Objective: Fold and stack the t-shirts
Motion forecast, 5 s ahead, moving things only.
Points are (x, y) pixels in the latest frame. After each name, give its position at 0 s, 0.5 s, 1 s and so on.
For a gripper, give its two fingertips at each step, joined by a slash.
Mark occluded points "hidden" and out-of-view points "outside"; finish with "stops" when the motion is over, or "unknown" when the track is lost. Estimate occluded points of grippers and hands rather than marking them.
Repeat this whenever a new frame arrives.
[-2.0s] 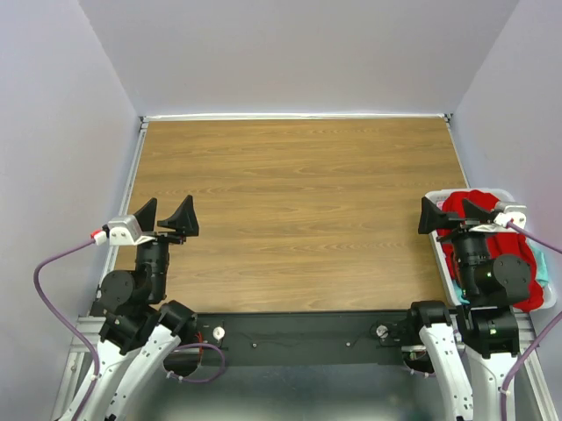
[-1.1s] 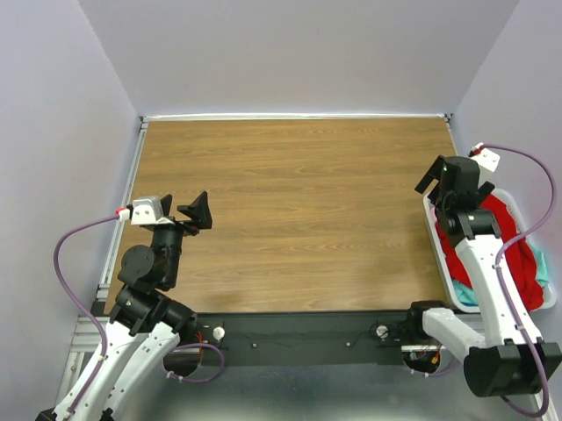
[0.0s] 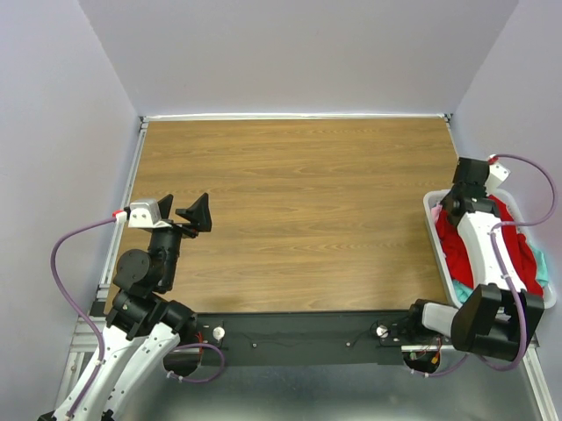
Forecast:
red t-shirt: (488, 249) (424, 200) (350, 187) (328, 180) (328, 180) (326, 178) (309, 179) (300, 184) (300, 184) (298, 187) (292, 199)
robot's left gripper: (173, 194)/(205, 193) (175, 193)/(207, 193) (176, 193)/(208, 193) (180, 193)/(212, 192) (182, 192)/(214, 192) (185, 192)/(217, 192) (188, 192)/(219, 193) (189, 192)/(221, 192) (224, 193)/(252, 191) (230, 202)/(244, 199) (227, 182)/(235, 181)
robot's right gripper: (456, 207)/(456, 207) (393, 132)/(393, 132) (260, 181)/(281, 177) (343, 203)/(362, 205) (356, 213)/(369, 220) (361, 212)/(361, 212) (255, 164)/(258, 164) (294, 200)/(310, 200) (344, 205)/(360, 206) (345, 212)/(361, 212) (311, 244)/(327, 241)

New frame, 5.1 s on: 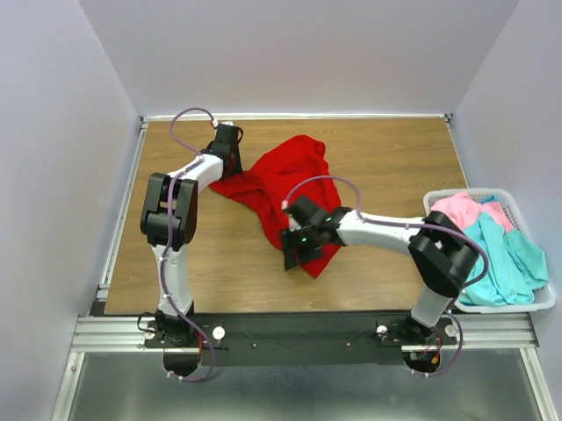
red t-shirt: (290, 203) (290, 203) (290, 203) (289, 203) (280, 206) (268, 210) (268, 210) (269, 206) (273, 204) (277, 202) (277, 194)
robot's left gripper: (224, 170)/(233, 169) (213, 140)/(237, 138) (272, 216)/(288, 218) (266, 217)/(272, 216) (232, 191)/(241, 191) (209, 199)/(227, 197) (210, 231)/(226, 228) (210, 234)/(226, 231) (223, 237)/(237, 235) (235, 239)/(241, 238) (235, 219)/(235, 219)
robot's right gripper: (287, 266)/(301, 261) (295, 215)/(309, 214) (328, 204)/(342, 206) (330, 217)/(330, 217) (295, 246)/(296, 246) (301, 214)/(313, 214) (318, 216)/(330, 217) (311, 195)/(322, 197) (322, 192)/(334, 194) (329, 200)/(342, 201) (325, 219)/(337, 222)

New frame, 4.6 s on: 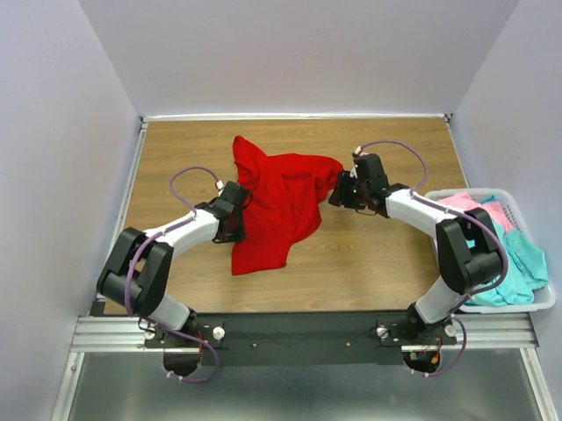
red t-shirt: (278, 202) (276, 192) (274, 184) (267, 173) (274, 169) (277, 177) (277, 188) (277, 198) (277, 199) (281, 197) (296, 192)
robot's left gripper: (236, 239)/(240, 239) (237, 210)/(237, 210) (235, 185)/(235, 185) (213, 162)/(213, 162) (183, 138)/(183, 138) (188, 193)/(188, 193) (189, 193)/(189, 193) (192, 194)/(192, 194) (197, 199)/(197, 199) (195, 199)/(195, 199) (208, 209)/(208, 209)
robot's right gripper: (330, 201)/(343, 202) (324, 218)/(335, 221) (320, 200)/(329, 204) (328, 191)/(328, 191) (370, 143)/(372, 143) (364, 214)/(375, 216) (344, 218)/(353, 220) (365, 197)/(373, 199) (354, 187)/(363, 190) (342, 206)/(350, 210) (375, 190)/(385, 195)

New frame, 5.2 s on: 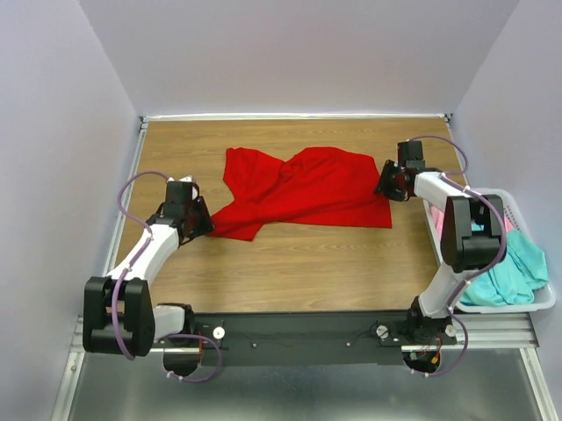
red t-shirt: (301, 191) (301, 191) (301, 191) (300, 186) (297, 180) (297, 179) (296, 182) (295, 185) stops
robot's left gripper: (206, 228)/(214, 225) (219, 212)/(225, 211) (241, 202)/(246, 201) (248, 198)/(249, 198) (237, 173)/(249, 173) (165, 179)/(190, 169) (167, 189)/(191, 178) (166, 188)/(190, 178) (168, 189)/(192, 179) (203, 216)/(225, 210) (211, 242)/(227, 237)
robot's right gripper: (374, 192)/(384, 196) (329, 204)/(339, 205) (328, 209)/(338, 210) (330, 211)/(340, 212) (326, 216)/(337, 215) (249, 216)/(257, 208) (239, 217)/(246, 210) (245, 215)/(245, 215) (262, 248)/(267, 242) (312, 213)/(324, 209) (331, 224)/(345, 222)

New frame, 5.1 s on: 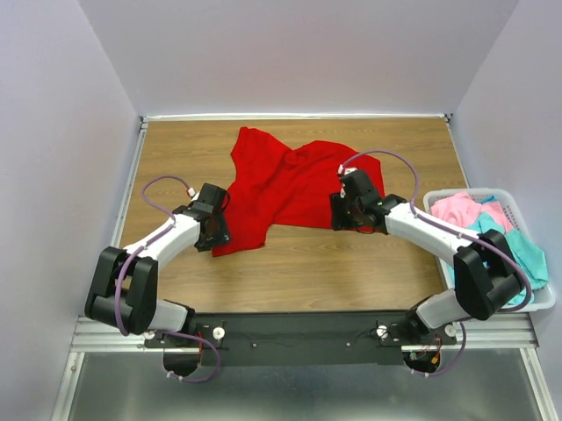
red t-shirt: (294, 188) (294, 188) (294, 188) (294, 188) (295, 187) (296, 186) (297, 184) (290, 147) (255, 131) (258, 182) (288, 243)
robot's left gripper: (210, 247)/(225, 243) (207, 250)/(221, 246) (217, 245)/(217, 245) (212, 238)/(212, 238) (214, 229)/(214, 229) (216, 227)/(216, 227) (215, 226)/(215, 226) (182, 120)/(182, 120) (72, 52)/(72, 52) (50, 65)/(50, 65) (195, 130)/(195, 130)
robot's right gripper: (332, 224)/(345, 222) (332, 222)/(345, 220) (333, 221)/(346, 219) (364, 217)/(378, 220) (380, 224)/(394, 229) (380, 227)/(391, 231) (384, 225)/(384, 225) (394, 122)/(394, 122) (447, 68)/(447, 68) (450, 94)/(450, 94) (389, 161)/(389, 161)

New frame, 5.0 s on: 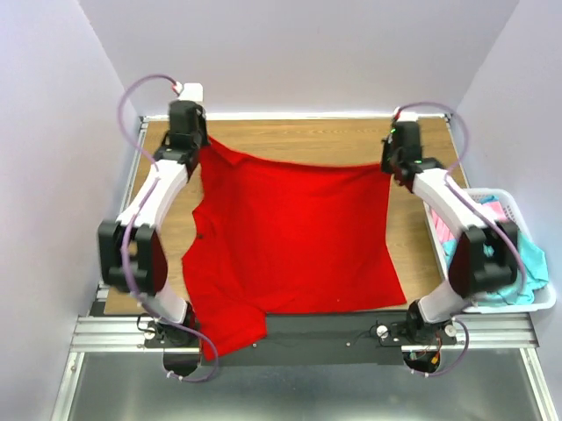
robot's left gripper: (195, 130)/(195, 130) (215, 145)/(215, 145) (212, 153)/(212, 153) (207, 174)/(207, 174) (205, 195)/(205, 195) (207, 201)/(207, 201) (207, 202)/(207, 202) (214, 214)/(214, 214) (224, 227)/(224, 227) (229, 224)/(229, 224) (239, 232)/(239, 232)
robot's right gripper: (389, 162)/(389, 162) (386, 174)/(386, 174) (386, 172)/(386, 172) (391, 176)/(391, 176) (391, 194)/(391, 194) (389, 204)/(389, 204) stops

